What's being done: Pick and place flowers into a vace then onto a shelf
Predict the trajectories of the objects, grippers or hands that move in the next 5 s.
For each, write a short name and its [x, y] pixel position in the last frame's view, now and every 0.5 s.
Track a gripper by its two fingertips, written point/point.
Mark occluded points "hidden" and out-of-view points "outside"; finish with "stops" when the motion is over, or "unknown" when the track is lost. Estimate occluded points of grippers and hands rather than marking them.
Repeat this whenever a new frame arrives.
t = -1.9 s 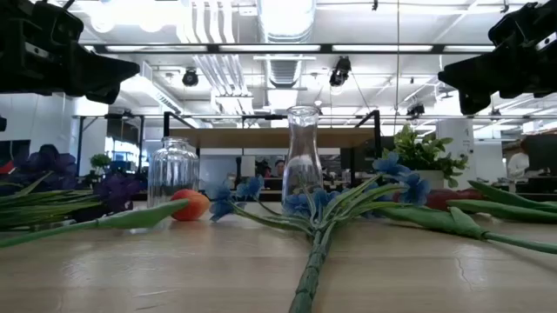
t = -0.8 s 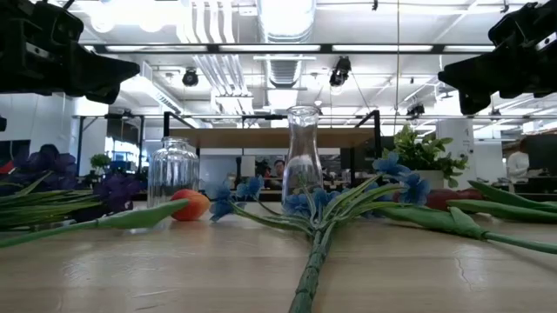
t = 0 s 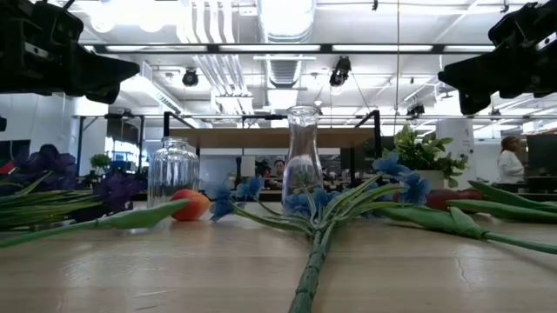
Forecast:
robot's left gripper: [139, 84]/[139, 84] [140, 85]/[140, 85] [136, 18]/[136, 18] outside outside outside outside outside outside outside outside
robot's right gripper: [445, 72]/[441, 76] [446, 32]/[442, 40] [449, 3]/[445, 11] outside/[449, 1] outside outside outside outside outside outside outside

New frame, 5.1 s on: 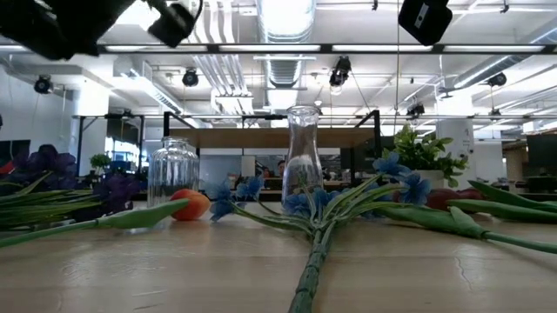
robot's left gripper: outside outside outside outside outside outside [2, 2]/outside outside outside outside outside
robot's right gripper: outside outside outside outside outside outside outside [435, 21]/[433, 32] [530, 75]/[532, 79] outside [521, 141]/[538, 149]

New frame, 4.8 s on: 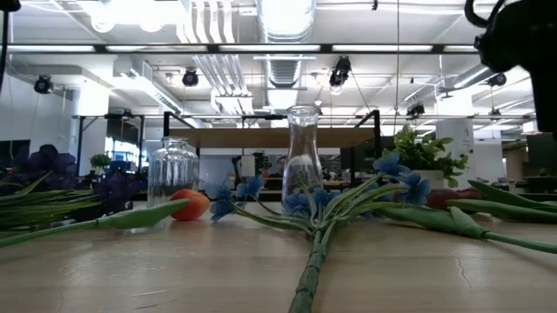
dark red tulip with green leaves: [519, 199] [519, 199] [519, 199] [519, 199] [518, 198] [513, 191] [508, 183] [446, 90] [361, 30] [331, 28] [304, 26]
robot's left gripper: outside [1, 88]/outside [2, 83]/outside [2, 83]/outside [2, 83]/outside [2, 83]/outside [2, 83]/outside [3, 85]/outside [34, 80]/[30, 70] stops
robot's right gripper: [547, 132]/outside [504, 157]/[516, 161] [493, 171]/[503, 174] [496, 189]/[504, 190] [501, 199]/[507, 200] [508, 206]/[510, 206] [489, 183]/[489, 183] [403, 69]/[403, 69] outside outside outside

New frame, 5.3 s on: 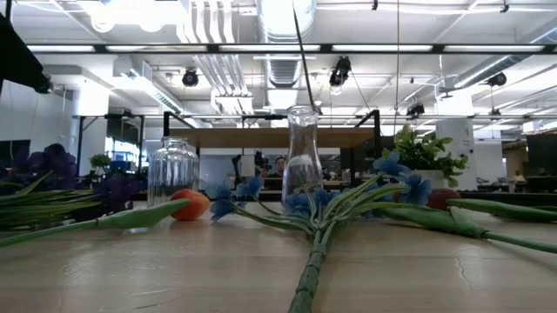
dark red tulip with green leaves: [297, 24] [292, 29] [293, 65] [300, 94] [311, 100] stops
robot's left gripper: [41, 82]/[37, 72] [41, 82]/[37, 73] [41, 83]/[37, 73] [40, 82]/[36, 72] [40, 80]/[36, 70] [46, 79]/[43, 70] [52, 77]/[48, 67] [28, 110]/[24, 102] [55, 90]/[52, 81] [60, 90]/[57, 82] [64, 89]/[62, 81]
robot's right gripper: outside outside [286, 1]/[286, 1] [289, 15]/[293, 19] outside [468, 54]/[469, 58] [510, 134]/[513, 139] [493, 134]/[496, 138] [482, 169]/[486, 173] [475, 186]/[480, 189] [480, 206]/[486, 208]

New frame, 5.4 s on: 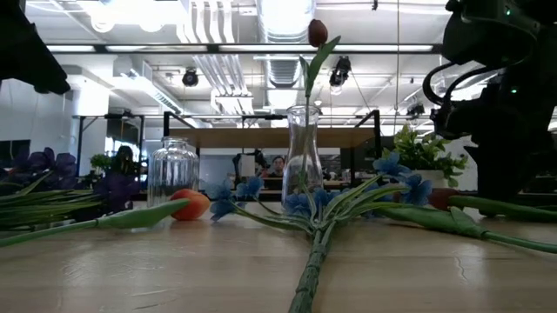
dark red tulip with green leaves: [310, 103] [310, 103] [310, 103] [310, 103] [310, 103] [308, 95] [308, 87] [314, 95] stops
dark red tulip with green leaves: [503, 207] [467, 122] [431, 37] [357, 28] [304, 22] [290, 21] [286, 20] [284, 21] [288, 22] [295, 23] [292, 29]
robot's right gripper: [486, 216]/[488, 216] [439, 158]/[439, 158] [358, 4]/[358, 4] outside outside outside outside outside outside outside outside

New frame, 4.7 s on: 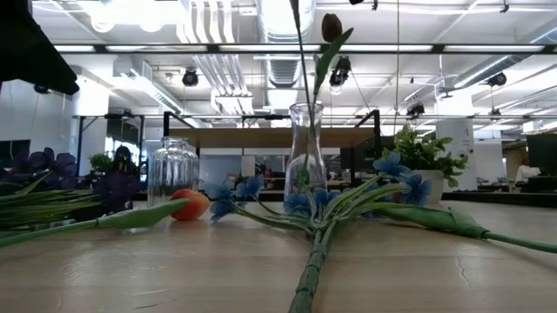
dark red tulip with green leaves: [298, 23] [293, 32] [304, 39] [302, 48] [313, 37] [319, 59] [322, 90] stops
robot's left gripper: [74, 89]/[72, 81] [74, 89]/[72, 81] [74, 89]/[72, 81] [74, 86]/[72, 78] [74, 86]/[72, 78] [77, 87]/[76, 80] [80, 87]/[79, 79] [48, 94]/[44, 85] [38, 98]/[33, 88] [39, 104]/[32, 97] [43, 104]/[34, 98]
robot's right gripper: outside outside outside outside outside outside outside outside [446, 27]/[452, 49] [458, 120]/[484, 132] [422, 166]/[453, 177]

